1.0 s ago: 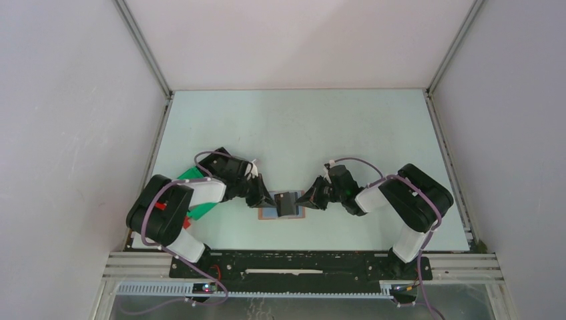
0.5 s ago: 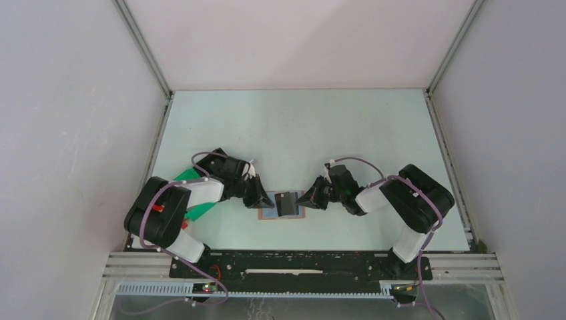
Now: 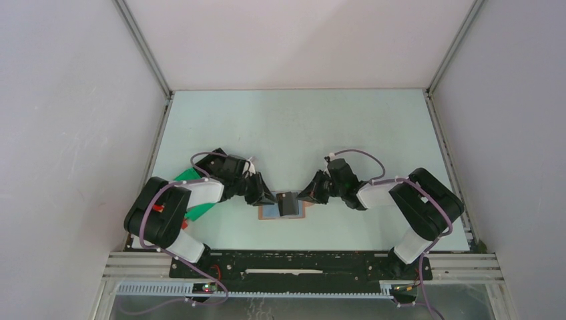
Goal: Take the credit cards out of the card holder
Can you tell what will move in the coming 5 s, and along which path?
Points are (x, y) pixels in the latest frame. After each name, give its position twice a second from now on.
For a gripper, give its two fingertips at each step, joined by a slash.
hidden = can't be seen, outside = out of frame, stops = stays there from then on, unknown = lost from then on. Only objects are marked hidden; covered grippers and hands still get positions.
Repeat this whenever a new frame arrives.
black credit card: (286, 204) (287, 204) (285, 204) (284, 204) (283, 206) (277, 207) (267, 198) (247, 181) (213, 166) (208, 161) (213, 168)
robot's left gripper: (275, 202)/(276, 201) (275, 201)/(278, 199) (276, 201)/(279, 199) (278, 201)/(279, 201) (277, 202)/(277, 202) (270, 203)/(270, 203) (262, 193)/(262, 193) (243, 177)/(243, 177) (208, 163)/(208, 163) (205, 155)/(205, 155) (205, 163)/(207, 161)

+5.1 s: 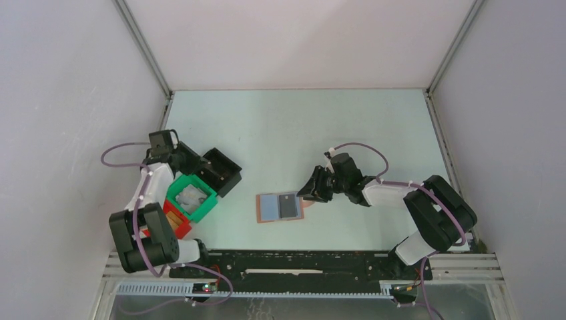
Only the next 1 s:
robot's left gripper: (204, 164)/(206, 161) (210, 147)/(216, 144) (222, 120)/(230, 118)
robot's right gripper: (298, 194)/(304, 197) (307, 170)/(316, 172) (361, 134)/(387, 138)

